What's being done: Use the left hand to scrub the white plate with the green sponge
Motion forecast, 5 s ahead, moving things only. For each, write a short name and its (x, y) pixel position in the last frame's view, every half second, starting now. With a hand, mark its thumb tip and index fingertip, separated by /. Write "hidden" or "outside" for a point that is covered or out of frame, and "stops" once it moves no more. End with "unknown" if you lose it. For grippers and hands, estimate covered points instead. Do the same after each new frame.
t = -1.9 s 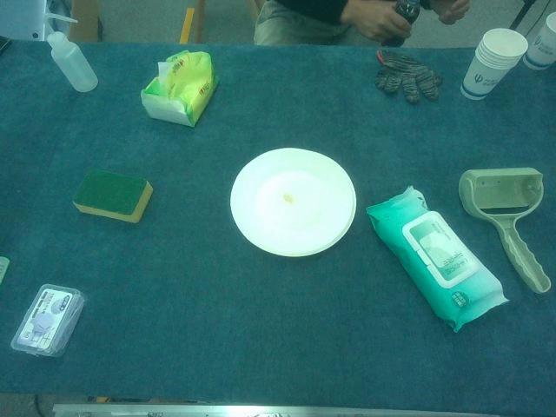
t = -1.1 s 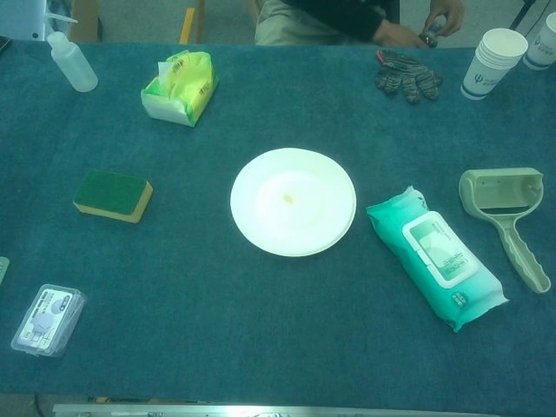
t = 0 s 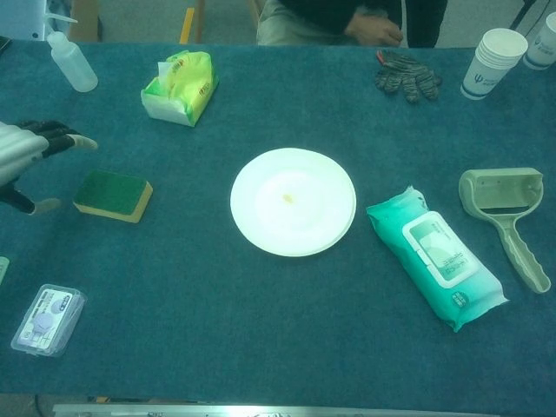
green and yellow sponge: (113, 196) (113, 196) (113, 198) (111, 199) (111, 181) (143, 176) (185, 170) (215, 173) (235, 179) (254, 182) (265, 191)
dark cola bottle: hidden hidden hidden (423, 2) hidden (270, 1) (262, 4) (251, 10) (201, 34) hidden hidden
silver robot hand: (58, 203)/(96, 146) (66, 214)/(102, 165) (78, 213)/(106, 172) (81, 211)/(104, 173) (78, 190)/(107, 151) (111, 181)/(142, 144) (152, 175)/(185, 136) (185, 179)/(215, 141) (206, 184)/(235, 147) (226, 187)/(254, 152) (237, 193)/(265, 161)
human hand on the left: (397, 29)/(401, 39) (388, 29)/(393, 39) (393, 22)/(396, 33) outside outside (262, 2)/(255, 5) (257, 10)/(252, 19) (251, 25)/(254, 37) (267, 31)/(271, 40) (280, 36)/(283, 43) (275, 37)/(280, 45)
human hand on the right: outside outside (432, 46)/(446, 49) outside outside outside outside outside (194, 25)/(182, 30) outside outside

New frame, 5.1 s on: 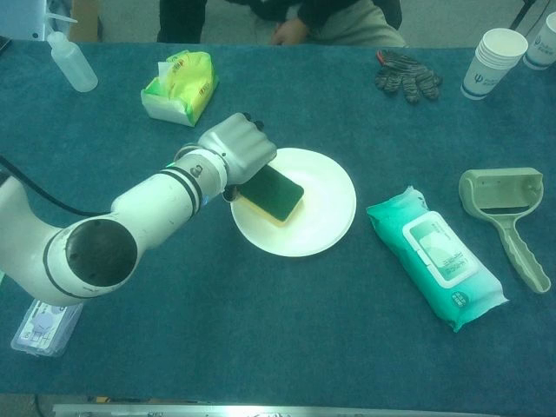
green and yellow sponge: (267, 193) (255, 184) (242, 171) (261, 189) (261, 194) (254, 182) (264, 178) (274, 190) (265, 193) (252, 183) (253, 180)
silver robot hand: (240, 195)/(267, 162) (228, 187)/(255, 155) (214, 174)/(242, 142) (233, 189)/(262, 158) (235, 193)/(264, 163) (227, 184)/(257, 152) (235, 179)/(265, 148) (245, 190)/(276, 159) (238, 193)/(268, 162) (226, 183)/(257, 152) (227, 182)/(257, 150)
human hand on the left: (274, 37)/(279, 45) (268, 37)/(273, 45) (268, 37)/(274, 45) (277, 38)/(282, 44) (303, 37)/(309, 44) (294, 40)/(295, 46) (265, 43)/(256, 47) (285, 43)/(277, 48) outside outside outside
human hand on the right: outside outside outside outside outside outside (297, 33)/(298, 41) (323, 42)/(328, 48) outside (332, 42)/(336, 48) (331, 42)/(335, 48)

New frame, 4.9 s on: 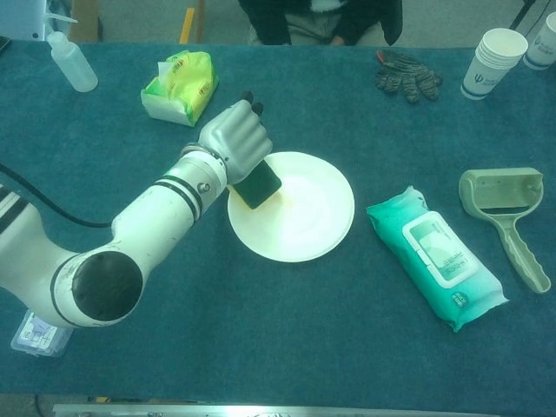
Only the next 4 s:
green and yellow sponge: (250, 177) (264, 191) (255, 184) (241, 170) (215, 164) (187, 171) (175, 175) (170, 176) (170, 176)
silver robot hand: (224, 180)/(255, 147) (238, 193)/(268, 161) (229, 185)/(260, 154) (215, 172)/(245, 139) (187, 166)/(215, 131) (157, 172)/(185, 134) (145, 169)/(169, 122) (114, 148)/(132, 96) (41, 109)/(50, 58)

